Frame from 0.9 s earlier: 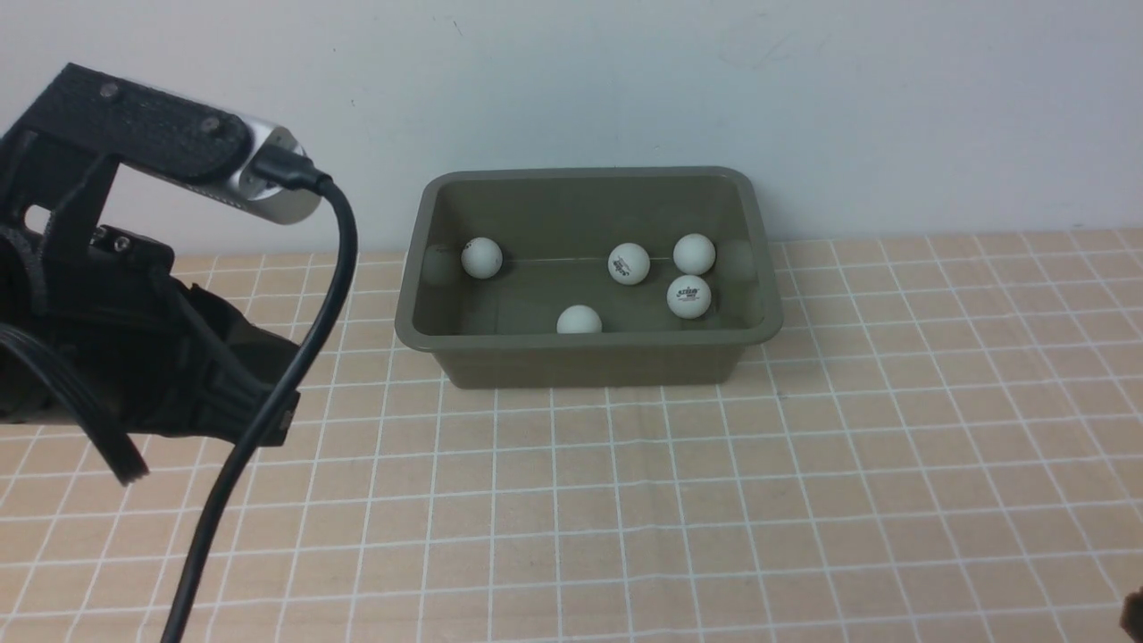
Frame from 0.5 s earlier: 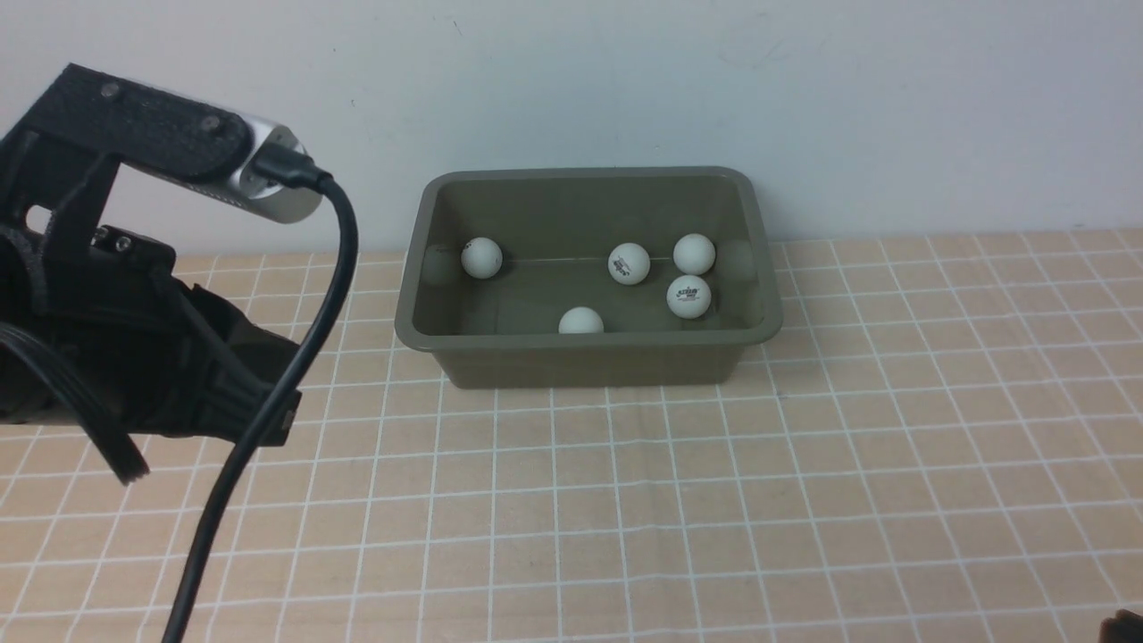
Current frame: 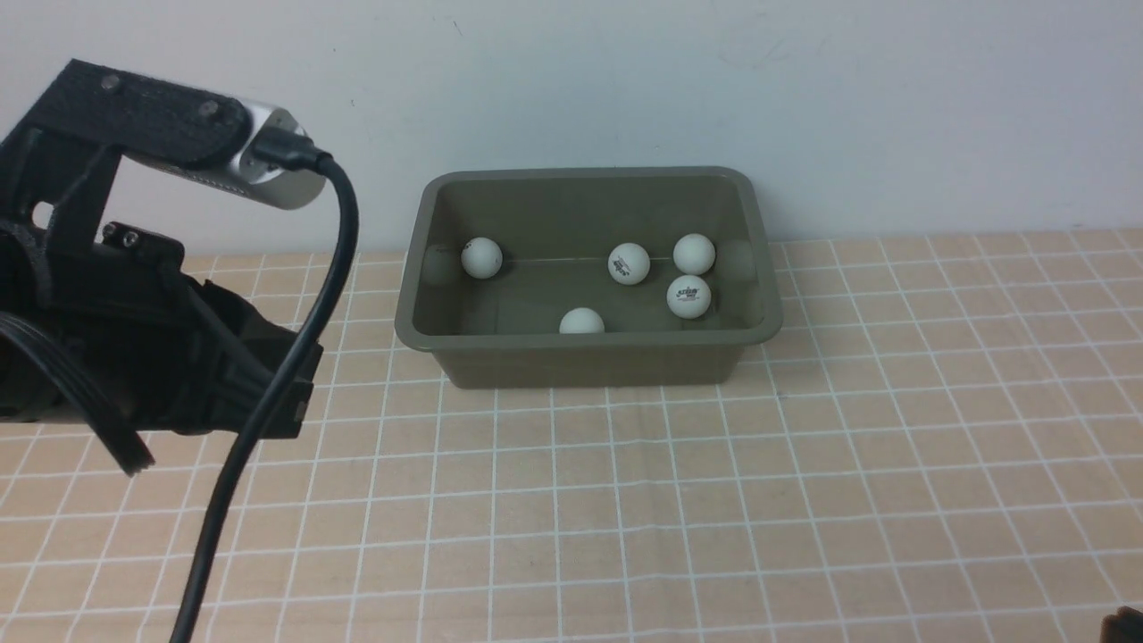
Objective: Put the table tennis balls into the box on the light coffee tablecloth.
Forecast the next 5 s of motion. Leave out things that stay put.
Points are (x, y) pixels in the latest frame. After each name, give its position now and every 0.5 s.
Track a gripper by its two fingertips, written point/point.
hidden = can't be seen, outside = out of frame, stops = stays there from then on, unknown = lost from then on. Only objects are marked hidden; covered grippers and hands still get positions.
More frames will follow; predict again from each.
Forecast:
robot's left gripper: (308, 362)/(308, 362) (300, 359)/(300, 359) (12, 265)/(12, 265) outside outside outside outside outside stops
robot's right gripper: (1122, 633)/(1122, 633) (1122, 632)/(1122, 632) (1122, 632)/(1122, 632) (1122, 632)/(1122, 632) (1122, 632)/(1122, 632) (1122, 632)/(1122, 632) (1122, 632)/(1122, 632) (1122, 632)/(1122, 632) (1122, 632)/(1122, 632) (1122, 632)/(1122, 632) outside

